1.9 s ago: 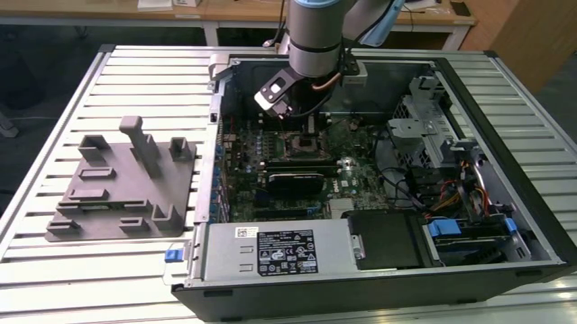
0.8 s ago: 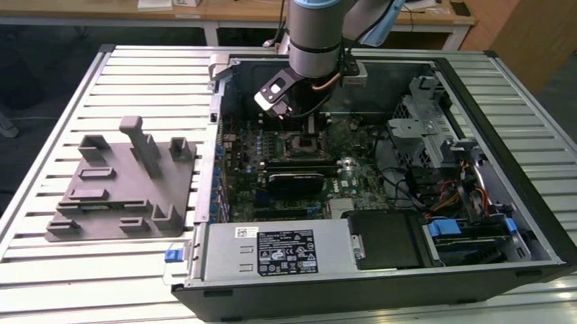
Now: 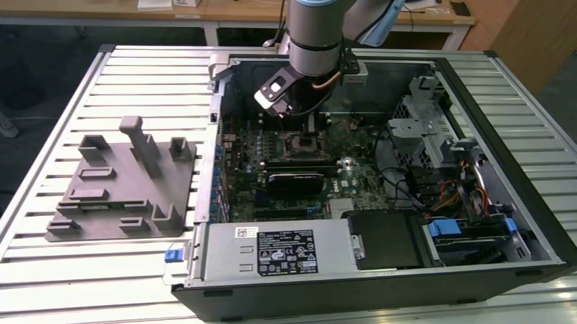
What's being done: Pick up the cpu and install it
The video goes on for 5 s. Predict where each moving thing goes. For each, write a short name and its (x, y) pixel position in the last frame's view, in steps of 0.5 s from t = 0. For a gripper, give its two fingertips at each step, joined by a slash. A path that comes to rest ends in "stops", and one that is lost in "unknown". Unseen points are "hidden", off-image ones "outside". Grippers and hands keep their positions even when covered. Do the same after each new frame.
gripper: (305, 146)/(305, 146) (305, 143)/(305, 143) (306, 139)/(306, 139) (306, 135)/(306, 135) (307, 131)/(307, 131) (308, 128)/(308, 128) (308, 128)/(308, 127) (309, 128)/(309, 127) stops

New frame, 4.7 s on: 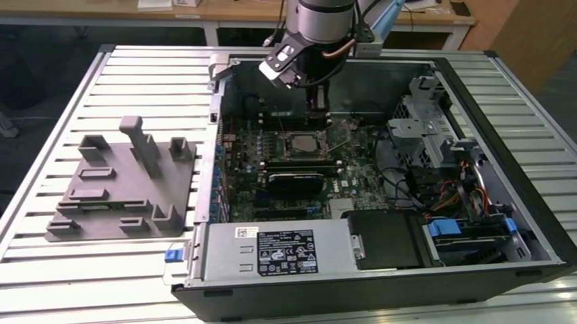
gripper: (312, 128)/(312, 127) (314, 128)/(314, 127) (316, 128)/(316, 127) (318, 127)/(318, 127) (321, 127)/(320, 127) (323, 127)/(323, 127) (326, 127)/(326, 127) (329, 127)/(329, 127) (333, 127)/(333, 127) (339, 127)/(339, 127) (344, 127)/(344, 127)

